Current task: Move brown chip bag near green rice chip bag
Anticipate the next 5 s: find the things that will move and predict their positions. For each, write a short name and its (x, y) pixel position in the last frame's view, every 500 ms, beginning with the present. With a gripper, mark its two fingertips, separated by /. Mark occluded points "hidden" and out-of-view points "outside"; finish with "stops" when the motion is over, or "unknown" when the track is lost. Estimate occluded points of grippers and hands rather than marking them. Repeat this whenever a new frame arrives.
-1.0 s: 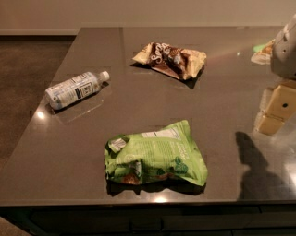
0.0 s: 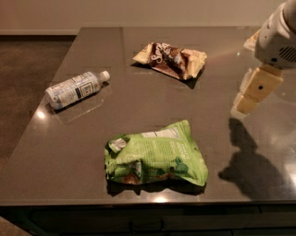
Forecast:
brown chip bag: (170, 61) (170, 61) (170, 61) (170, 61) (170, 61) (169, 61) (168, 61) (167, 61) (163, 62) (172, 71) (178, 86)
robot gripper: (235, 116)/(245, 46) (214, 96)/(232, 38) (200, 83)/(221, 35) (189, 77)/(210, 35) (183, 77)/(202, 38) (181, 77)/(198, 43) (179, 76)/(193, 48) (178, 74)/(189, 54) (181, 67)/(184, 63) (193, 69)/(194, 65) (203, 81)/(203, 75)

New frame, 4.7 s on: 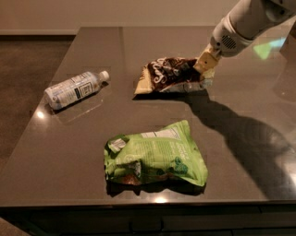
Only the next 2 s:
brown chip bag: (175, 76) (179, 91) (181, 102) (183, 110) (184, 118)
green rice chip bag: (156, 155) (156, 155) (155, 158) (153, 162) (151, 166)
robot gripper: (197, 73)/(197, 68) (206, 85)/(205, 79) (207, 96)/(209, 82) (206, 105)/(211, 81) (204, 114)/(213, 80)

